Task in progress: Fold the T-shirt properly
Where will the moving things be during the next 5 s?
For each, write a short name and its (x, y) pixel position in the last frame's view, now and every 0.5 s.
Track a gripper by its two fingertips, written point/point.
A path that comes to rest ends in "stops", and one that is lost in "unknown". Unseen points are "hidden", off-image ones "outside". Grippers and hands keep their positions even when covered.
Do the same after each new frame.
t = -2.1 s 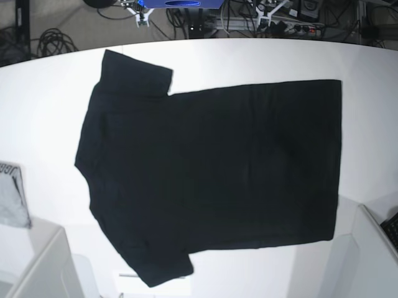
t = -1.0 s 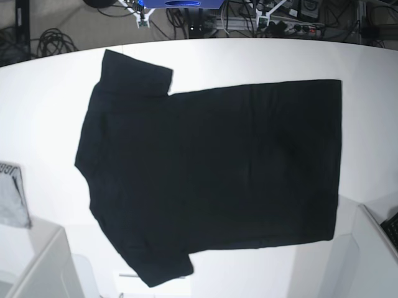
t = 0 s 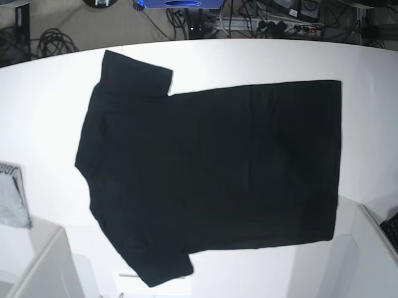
black T-shirt: (205, 167) (205, 167) (205, 167) (205, 167) (205, 167) (205, 167) (205, 167) (205, 167) (205, 167) (206, 157) (206, 144)
robot's left gripper: outside (297, 10)/(297, 10) (332, 46)/(332, 46) (340, 57)/(331, 58) (358, 70)/(338, 75) (356, 74)/(338, 81) (350, 81)/(334, 90) (339, 91)/(324, 99) (330, 93)/(329, 93) (335, 80)/(334, 80) (335, 66)/(335, 67)
robot's right gripper: outside (84, 24)/(83, 24) (87, 70)/(86, 70) (99, 89)/(90, 81) (99, 85)/(91, 77) (109, 84)/(103, 79) (107, 79)/(107, 79) (108, 79)/(107, 79) (107, 77)/(107, 76) (107, 67)/(107, 67) (106, 47)/(106, 47)

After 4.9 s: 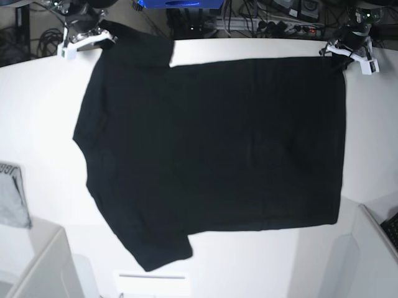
black T-shirt: (206, 145) (206, 142) (207, 147) (209, 160) (210, 167) (211, 169) (211, 172) stops
robot's left gripper: (337, 71)/(336, 72) (336, 77)/(335, 78) (342, 93)/(341, 94) (351, 112)/(351, 113) (351, 118)/(351, 119) (347, 133)/(347, 134) (344, 139)/(343, 139) (351, 145)/(341, 152) (376, 107)/(361, 121) (364, 92)/(350, 105) (356, 103)/(343, 117)
robot's right gripper: (105, 50)/(105, 50) (102, 76)/(102, 75) (106, 103)/(106, 103) (110, 134)/(110, 134) (113, 150)/(113, 150) (114, 165)/(114, 165) (114, 174)/(114, 174) (109, 177)/(103, 171) (83, 132)/(79, 123) (93, 126)/(87, 111) (87, 131)/(82, 116)

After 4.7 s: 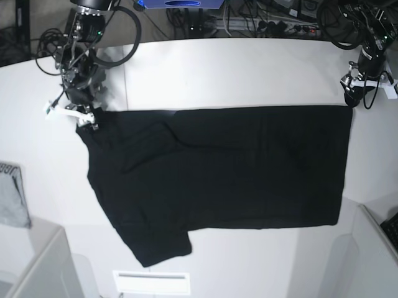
black T-shirt: (211, 173) (211, 173) (211, 172) (212, 156) (212, 138) (212, 121) stops
robot's left gripper: (365, 95)/(351, 108) (352, 112)/(338, 125) (343, 120)/(342, 121) (346, 106)/(345, 107) (350, 86)/(349, 86) (349, 66)/(348, 67) (350, 61)/(345, 64) (396, 72)/(375, 85) outside/(387, 113) outside/(388, 112) outside/(388, 108)
robot's right gripper: (88, 129)/(83, 115) (87, 130)/(82, 116) (85, 124)/(83, 119) (82, 109)/(82, 108) (79, 84)/(78, 83) (78, 67)/(77, 66) (78, 65)/(77, 64) (49, 98)/(42, 88) (88, 171)/(80, 162) (105, 206)/(92, 195) (118, 203)/(102, 197)

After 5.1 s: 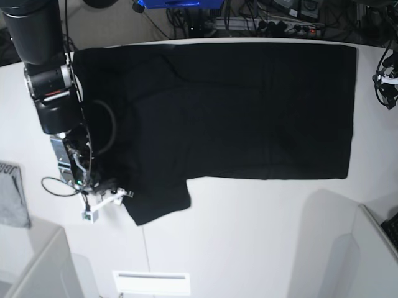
black T-shirt: (213, 119) (213, 119) (213, 119) (213, 119) (213, 119) (212, 118) (211, 118) (210, 115) (210, 107) (210, 96) (210, 87)
robot's left gripper: outside/(388, 109) outside/(387, 105) (397, 136)/(376, 147) (375, 176)/(353, 185) (351, 179)/(328, 187) (339, 178)/(338, 179) (336, 182)/(335, 182) (340, 171)/(339, 171) (349, 150)/(347, 150) (359, 136)/(358, 136) (359, 128)/(357, 128)
robot's right gripper: (121, 203)/(105, 197) (125, 199)/(121, 198) (125, 198)/(124, 198) (124, 198)/(124, 198) (124, 198)/(124, 198) (118, 198)/(118, 197) (117, 199)/(116, 198) (109, 190)/(109, 190) (98, 182)/(97, 182) (85, 159)/(84, 159) (74, 137)/(74, 136)

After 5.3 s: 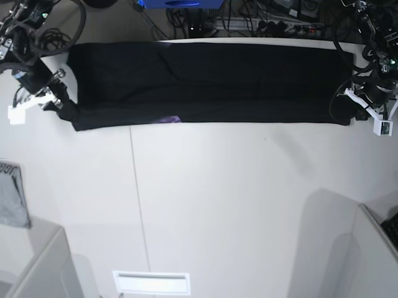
black T-shirt: (209, 84) (209, 83) (208, 83) (208, 83) (208, 90) (208, 106) (208, 116) (208, 116) (212, 116) (216, 116) (234, 116)
robot's left gripper: (357, 119)/(356, 119) (354, 102)/(353, 102) (349, 99)/(347, 99) (373, 98)/(351, 98) (341, 91)/(341, 91) (333, 121)/(333, 121) (359, 139)/(359, 139) (373, 125)/(347, 136) (346, 122)/(326, 129) (343, 124)/(342, 125) (373, 126)/(371, 126)
robot's right gripper: (69, 123)/(68, 123) (73, 96)/(73, 96) (73, 92)/(73, 92) (68, 93)/(64, 88) (96, 98)/(95, 98) (93, 125)/(93, 125) (91, 143)/(91, 143) (113, 132)/(113, 132) (114, 126)/(114, 126) (115, 126)/(114, 126) (106, 122)/(105, 122)

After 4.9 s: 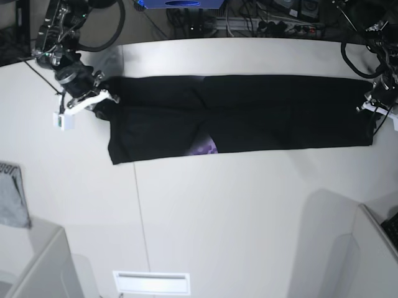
black T-shirt: (235, 115) (225, 116) (212, 116) (206, 116) stops
robot's left gripper: (370, 121)/(368, 121) (336, 123)/(334, 123) (293, 121)/(291, 120) (256, 127)/(253, 126) (241, 126)/(239, 125) (239, 126)/(237, 126) (245, 127)/(230, 124) (230, 132)/(206, 124) (334, 117)/(334, 117) (335, 107)/(335, 107) (308, 115)/(308, 115)
robot's right gripper: (105, 123)/(105, 123) (106, 123)/(105, 123) (105, 122)/(105, 122) (105, 122)/(105, 122) (105, 123)/(105, 123) (106, 121)/(106, 121) (106, 120)/(106, 120) (108, 121)/(108, 121) (120, 144)/(103, 136) (120, 135)/(106, 125) (135, 131)/(122, 125)

